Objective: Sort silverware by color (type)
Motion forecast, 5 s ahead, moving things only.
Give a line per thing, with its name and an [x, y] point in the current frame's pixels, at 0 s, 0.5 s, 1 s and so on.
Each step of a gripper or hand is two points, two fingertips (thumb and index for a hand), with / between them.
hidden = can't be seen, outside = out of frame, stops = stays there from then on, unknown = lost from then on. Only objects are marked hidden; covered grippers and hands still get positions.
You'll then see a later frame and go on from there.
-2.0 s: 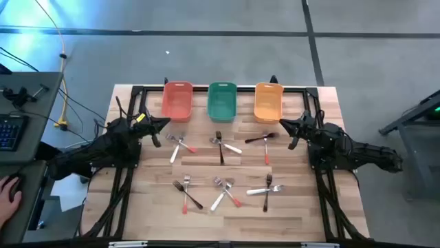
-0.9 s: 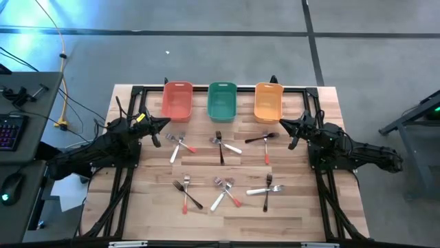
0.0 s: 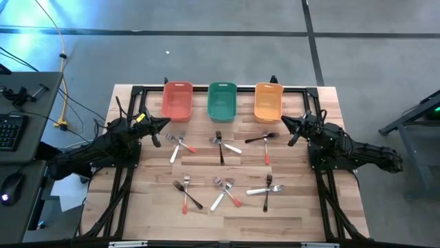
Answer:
white-handled fork: [226, 145] [226, 145] [226, 145] [226, 145] [226, 145] [226, 145] [226, 145] [220, 143] [222, 125] [247, 104] [266, 101]
robot's right gripper: [281, 118]/[282, 117] [278, 116]/[278, 116] [259, 126]/[259, 125] [236, 138]/[238, 134] [225, 147]/[227, 141] [228, 146]/[230, 142] [229, 146]/[229, 145] [222, 146]/[222, 146] [211, 127]/[211, 126] [260, 99]/[261, 98] [269, 102]/[269, 101]

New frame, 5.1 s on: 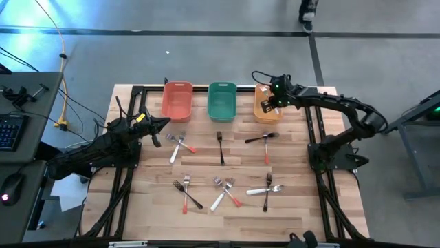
black spoon: [263, 138] [263, 138] [263, 138] [263, 138] [263, 138] [263, 138] [263, 138] [258, 137] [244, 135] [227, 136] [224, 137]
hand on the right: outside outside [346, 24]/[340, 26] [364, 92]/[356, 92] [381, 161]/[372, 158] [401, 208]/[392, 204] outside outside outside outside outside
robot's left gripper: [170, 119]/[170, 119] [170, 119]/[170, 119] [170, 119]/[170, 119] [170, 118]/[170, 118] [171, 121]/[171, 121] [172, 121]/[172, 121] [172, 122]/[172, 122] [172, 122]/[172, 122] [173, 127]/[173, 128] [179, 134]/[179, 139] [197, 131]/[197, 137]
robot's right gripper: [269, 102]/[270, 102] [270, 106]/[272, 105] [269, 100]/[272, 98] [258, 115]/[258, 115] [256, 140]/[258, 135] [258, 144]/[258, 139] [257, 144]/[258, 141] [256, 143]/[256, 143] [240, 136]/[240, 136] [224, 137]/[224, 137] [223, 135]/[223, 135]

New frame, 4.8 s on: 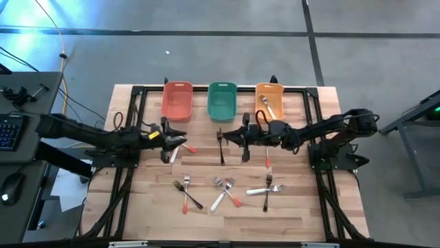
black spoon: [224, 137] [225, 136] [225, 135] [217, 126] [192, 106] [180, 97] [181, 101] [180, 104] stops
robot's left gripper: [187, 134]/[188, 140] [213, 133]/[214, 141] [229, 131]/[230, 140] [227, 130]/[227, 130] [187, 100]/[187, 100] [181, 98]/[181, 98] [181, 101]/[181, 101] [178, 100]/[180, 101] [183, 99]/[183, 99] [190, 126]/[190, 126] [189, 129]/[189, 129]
robot's right gripper: [223, 136]/[223, 136] [224, 133]/[224, 133] [225, 131]/[225, 131] [224, 130]/[225, 128] [232, 117]/[233, 115] [233, 115]/[233, 115] [233, 116]/[233, 116] [233, 116]/[233, 116] [234, 117]/[234, 117] [232, 146]/[232, 146] [229, 176]/[229, 175]

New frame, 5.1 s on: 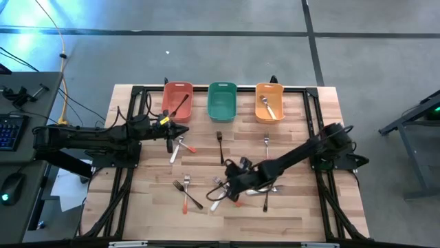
red-handled fork: [228, 192] hidden hidden [221, 179] hidden [218, 106] [224, 103] stops
robot's right gripper: [227, 181]/[228, 178] [222, 188]/[225, 182] [221, 184]/[221, 184] [208, 177]/[208, 177] [208, 133]/[208, 133] [220, 97]/[220, 97] [224, 101]/[224, 101] [223, 100]/[223, 99] [224, 88]/[225, 88] [236, 119]/[236, 119] [250, 161]/[250, 161]

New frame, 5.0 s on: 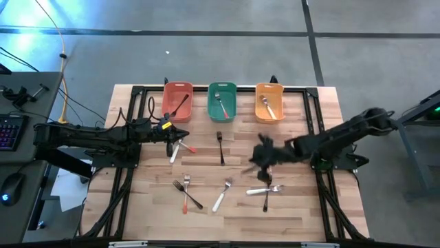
white-handled fork: [265, 190] hidden hidden [264, 187] hidden hidden hidden [269, 103] hidden hidden hidden
robot's left gripper: [189, 133]/[189, 133] [189, 133]/[189, 133] [189, 133]/[189, 133] [189, 133]/[189, 133] [189, 133]/[189, 133] [189, 133]/[189, 133] [189, 133]/[189, 134] [189, 134]/[189, 134] [190, 154]/[190, 154] [193, 187]/[192, 189] [195, 193]/[192, 198]
robot's right gripper: [250, 161]/[250, 161] [258, 190]/[259, 184] [260, 193]/[260, 187] [259, 188]/[259, 188] [259, 169]/[259, 169] [264, 113]/[264, 112] [266, 100]/[266, 99] [264, 101]/[265, 100] [261, 94]/[264, 91] [250, 105]/[250, 104] [246, 110]/[246, 109]

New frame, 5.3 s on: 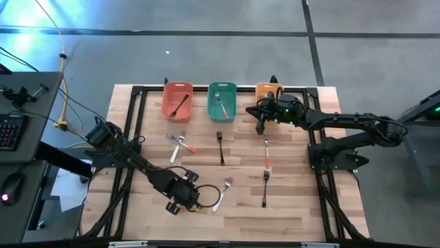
black fork: [188, 195] hidden [186, 147] [183, 97] [182, 99] [179, 101] [177, 104] stops
robot's left gripper: [191, 193]/[188, 197] [187, 193]/[187, 193] [190, 151]/[190, 151] [185, 93]/[185, 93] [185, 96]/[185, 96] [182, 100]/[182, 100] [180, 96]/[183, 98] [182, 128]/[182, 129] [184, 146]/[183, 150] [186, 143]/[185, 147] [184, 146]/[184, 147]
robot's right gripper: [246, 110]/[246, 109] [246, 110]/[246, 109] [246, 110]/[246, 109] [246, 110]/[246, 109] [246, 110]/[246, 109] [246, 110]/[246, 109] [245, 110]/[246, 110] [239, 124]/[239, 123] stops

